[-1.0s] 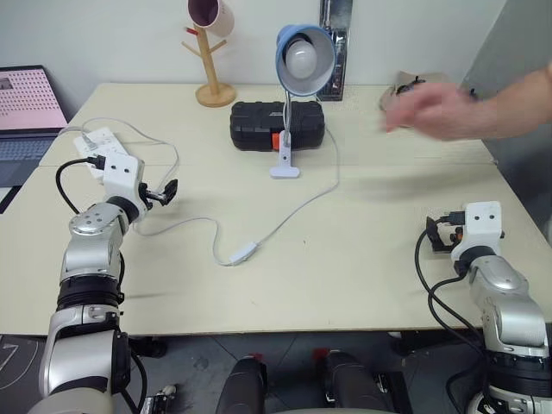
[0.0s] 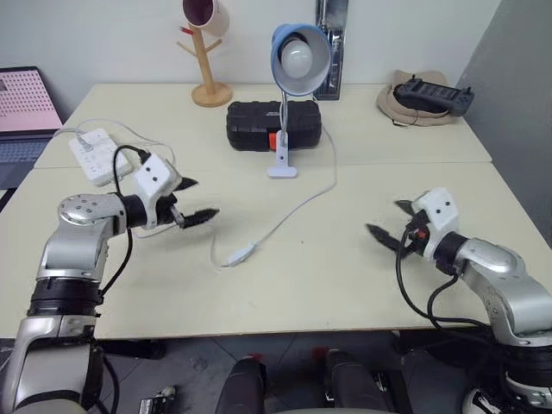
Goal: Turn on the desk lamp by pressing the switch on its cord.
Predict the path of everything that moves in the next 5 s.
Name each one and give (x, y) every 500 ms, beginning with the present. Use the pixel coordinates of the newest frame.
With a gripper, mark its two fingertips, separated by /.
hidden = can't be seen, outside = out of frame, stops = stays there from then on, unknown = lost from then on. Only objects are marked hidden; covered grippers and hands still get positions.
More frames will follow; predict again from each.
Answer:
white inline cord switch: (243, 254) (243, 254) (243, 254) (249, 247) (277, 215) (304, 182) (315, 185) (315, 191) (322, 183) (323, 181) (322, 186)
left gripper: (198, 182)/(219, 210) (220, 235)/(230, 271) (233, 242)/(243, 273) (245, 244)/(250, 259) (274, 218)/(278, 227) (304, 191)/(307, 194) (314, 197)/(317, 200) (313, 202)/(316, 205) (316, 198)/(319, 201) (319, 195)/(322, 199) (318, 200)/(321, 204)
right gripper: (394, 202)/(365, 224) (348, 233)/(331, 265) (345, 234)/(326, 267) (346, 228)/(328, 256) (339, 207)/(328, 222) (332, 185)/(329, 187) (319, 183)/(321, 194) (313, 182)/(318, 195) (311, 185)/(315, 192) (313, 183)/(319, 193) (312, 185)/(318, 197)

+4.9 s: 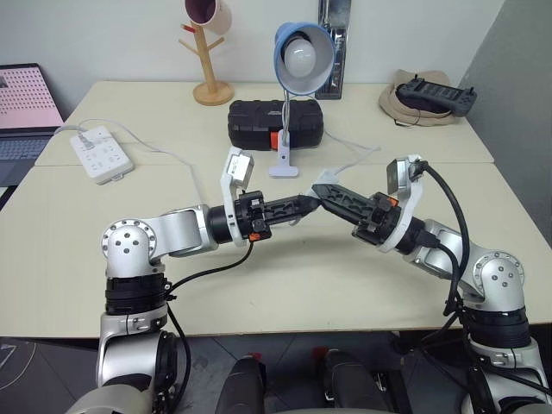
white inline cord switch: (322, 186) (323, 186) (332, 179) (328, 180) (330, 181) (331, 183) (330, 184) (328, 186) (308, 190) (296, 207) (295, 216)
left gripper: (317, 200)/(321, 204) (319, 200)/(323, 204) (326, 194)/(329, 198) (324, 193)/(328, 197) (326, 195)/(329, 198) (328, 197)/(331, 200) (327, 199)/(330, 202) (324, 200)/(327, 203) (301, 196)/(306, 205) (289, 198)/(293, 212) (261, 185)/(265, 210)
right gripper: (311, 185)/(317, 197) (312, 185)/(319, 198) (321, 180)/(327, 192) (322, 183)/(326, 195) (327, 183)/(330, 197) (326, 184)/(331, 199) (325, 187)/(330, 200) (331, 190)/(330, 199) (355, 205)/(338, 221) (376, 221)/(347, 239) (384, 224)/(355, 244)

